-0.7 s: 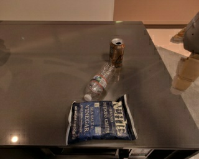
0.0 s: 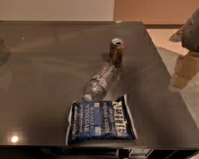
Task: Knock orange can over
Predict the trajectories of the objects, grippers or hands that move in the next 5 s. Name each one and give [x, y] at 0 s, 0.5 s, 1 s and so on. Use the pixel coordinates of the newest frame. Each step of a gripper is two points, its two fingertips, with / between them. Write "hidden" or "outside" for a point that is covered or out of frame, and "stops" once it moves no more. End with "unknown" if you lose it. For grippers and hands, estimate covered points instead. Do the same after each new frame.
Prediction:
robot gripper: [174, 89]/[171, 39] [165, 80]/[166, 35] [156, 72]/[161, 31] [147, 65]/[155, 28] [139, 61]/[149, 28] [131, 56]/[143, 28] [123, 54]/[136, 28] [116, 54]/[129, 28] [111, 55]/[125, 31] [111, 55]/[121, 37] [112, 53]/[117, 41]

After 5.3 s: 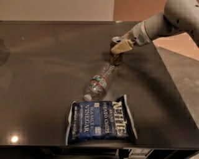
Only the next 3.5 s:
orange soda can: [117, 51] [117, 47] [116, 44] [113, 44] [112, 48] [114, 51] [113, 50] [113, 49]
robot gripper: [113, 51]/[116, 43] [113, 48]/[116, 39] [113, 45]/[115, 36] [110, 46]/[112, 36] [110, 51]/[111, 42] [112, 56]/[112, 46] stops

